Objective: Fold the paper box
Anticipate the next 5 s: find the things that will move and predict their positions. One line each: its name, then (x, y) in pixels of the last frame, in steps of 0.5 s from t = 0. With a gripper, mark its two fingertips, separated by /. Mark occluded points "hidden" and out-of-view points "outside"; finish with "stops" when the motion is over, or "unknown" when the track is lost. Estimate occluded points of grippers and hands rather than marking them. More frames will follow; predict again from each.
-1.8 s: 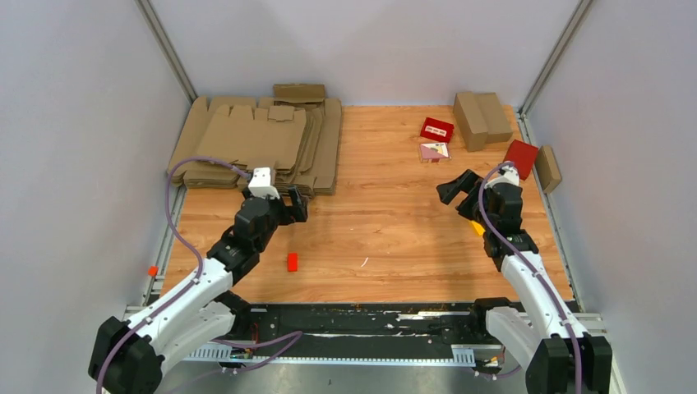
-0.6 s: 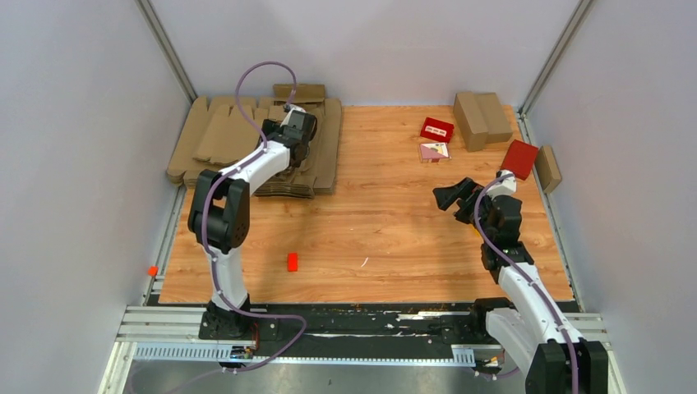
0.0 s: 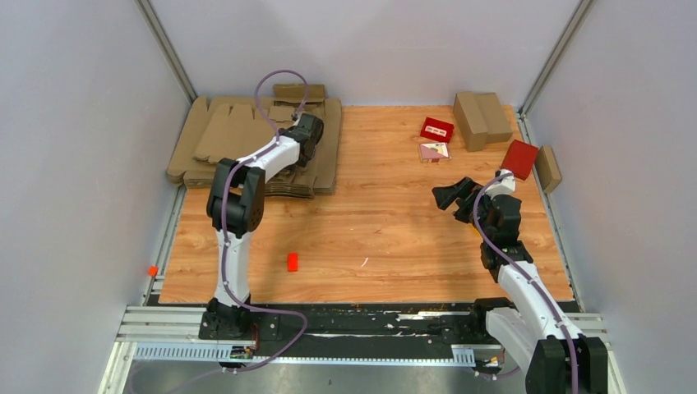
brown cardboard box blank: (261, 143) (261, 143) (301, 152) (358, 193) (388, 235) (389, 247) (389, 255) (382, 242) (376, 233) (372, 230) (370, 227)
robot's left gripper: (264, 159)/(272, 163) (261, 159)/(261, 159) (278, 147)/(278, 147) (332, 208)/(332, 208) (337, 220)/(337, 220) (337, 219)/(337, 219) (344, 212)/(344, 212) (342, 197)/(342, 197) (341, 201)/(341, 201) (338, 199)/(338, 199) (333, 197)/(333, 197)
robot's right gripper: (435, 188)/(457, 198) (434, 189)/(455, 198) (433, 189)/(455, 198) (420, 196)/(439, 203) (406, 200)/(425, 206) (409, 202)/(431, 208) (384, 207)/(405, 201) (393, 203)/(418, 192) (400, 200)/(428, 193) (401, 201)/(425, 194) (406, 199)/(429, 195)

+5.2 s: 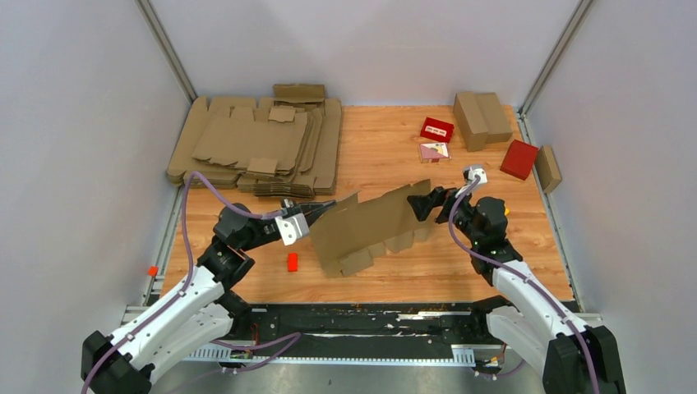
brown cardboard box blank: (371, 226) (371, 236) (369, 225) (372, 213) (377, 208) (375, 209) (371, 217) (371, 219) (372, 218) (376, 216) (376, 211)
robot's left gripper: (336, 202)/(336, 202) (337, 207)/(337, 207) (330, 198)/(330, 198) (312, 181)/(326, 197) (282, 183)/(309, 187) (311, 190)/(332, 197) (329, 185)/(340, 189) (324, 193)/(331, 197) (326, 202)/(326, 202) stops
robot's right gripper: (409, 196)/(434, 192) (401, 204)/(422, 193) (401, 209)/(408, 203) (407, 209)/(408, 209) (411, 206)/(412, 205) (409, 208)/(410, 207) (408, 210)/(409, 209) (409, 209)/(410, 209) (408, 211)/(411, 208) (417, 213)/(438, 206) (406, 234)/(425, 226)

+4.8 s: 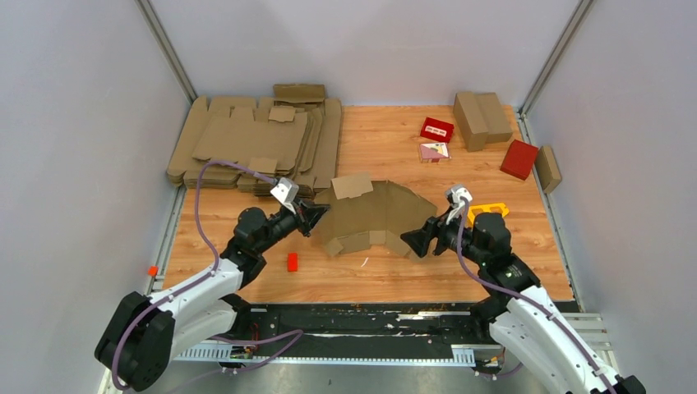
brown cardboard box blank: (376, 216) (377, 200) (367, 197) (374, 200) (379, 205) (381, 209) (380, 214) (377, 219) (385, 223) stops
robot's left gripper: (329, 204)/(329, 204) (325, 202)/(325, 202) (329, 204)/(329, 204) (334, 207)/(334, 207) (334, 206)/(334, 206) (333, 207)/(333, 207) (332, 207)/(332, 207) (331, 207)/(331, 207) (336, 207)/(336, 207) (342, 209)/(342, 209) (342, 209)/(342, 209)
robot's right gripper: (402, 235)/(419, 225) (427, 219)/(450, 214) (386, 229)/(397, 224) (360, 220)/(361, 219) (367, 235)/(368, 234) (370, 244)/(371, 244) (368, 254)/(369, 254) (361, 260)/(362, 260) (357, 263)/(358, 262) (380, 240)/(400, 232) (433, 224)/(464, 229)

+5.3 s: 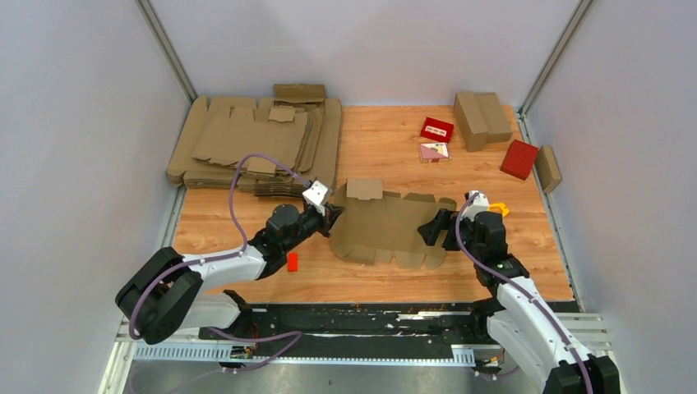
brown cardboard box blank: (391, 224) (385, 215) (384, 213) (384, 211) (380, 209) stops
robot's right gripper: (419, 228)/(442, 230) (407, 234)/(427, 231) (405, 234)/(424, 236) (403, 235)/(421, 242) (392, 235)/(410, 242) (382, 235)/(400, 242) (381, 229)/(396, 238) (383, 224)/(391, 231) (382, 226)/(395, 237) (379, 233)/(394, 241) (381, 230)/(398, 243)

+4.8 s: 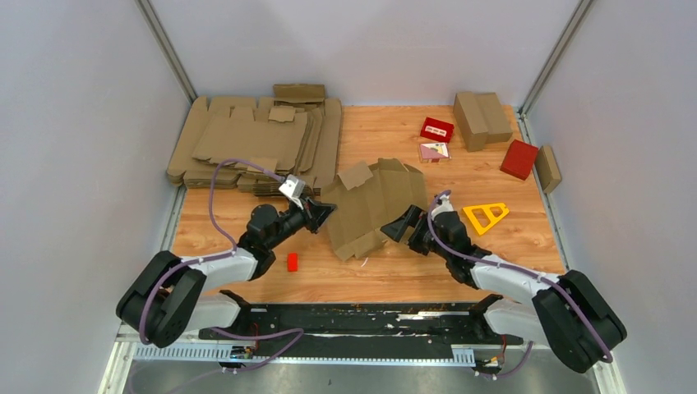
brown cardboard box blank: (375, 207) (376, 205) (378, 204) (378, 203) (381, 207) (384, 215) (385, 225) (384, 226) (381, 229) (375, 228) (374, 230)
robot's right gripper: (382, 228)/(401, 238) (381, 228)/(397, 243) (383, 224)/(396, 238) (386, 230)/(389, 233) (384, 231)/(391, 238) (406, 224)/(427, 230) (428, 211)/(455, 218) (416, 228)/(429, 227) (399, 240)/(409, 235) (388, 243)/(393, 239) (388, 246)/(390, 244)

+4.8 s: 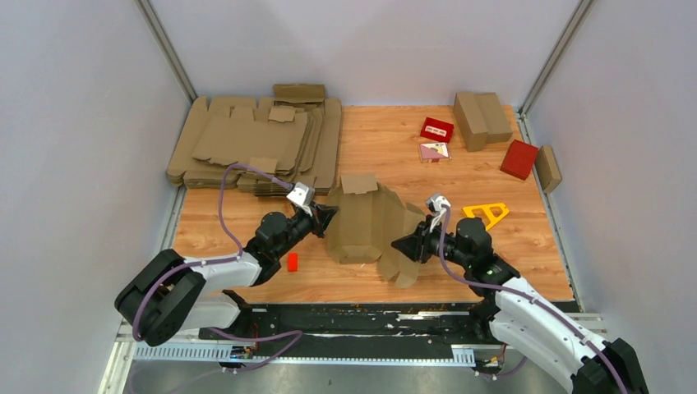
brown cardboard box blank: (377, 229) (370, 233) (375, 229) (377, 227) (377, 226) (377, 225) (375, 227) (373, 229) (377, 225) (374, 218) (369, 216)
robot's left gripper: (338, 207)/(338, 207) (336, 205)/(336, 205) (339, 208)/(344, 211) (342, 224)/(355, 235) (341, 230)/(356, 244) (342, 230)/(357, 246) (341, 236)/(355, 253) (337, 239)/(350, 252) (342, 235)/(349, 241) (333, 226)/(345, 233) (330, 219)/(349, 230)
robot's right gripper: (391, 243)/(393, 241) (381, 252)/(383, 250) (385, 244)/(387, 242) (388, 242)/(390, 240) (388, 244)/(390, 242) (389, 244)/(391, 242) (388, 254)/(390, 251) (387, 255)/(390, 252) stops

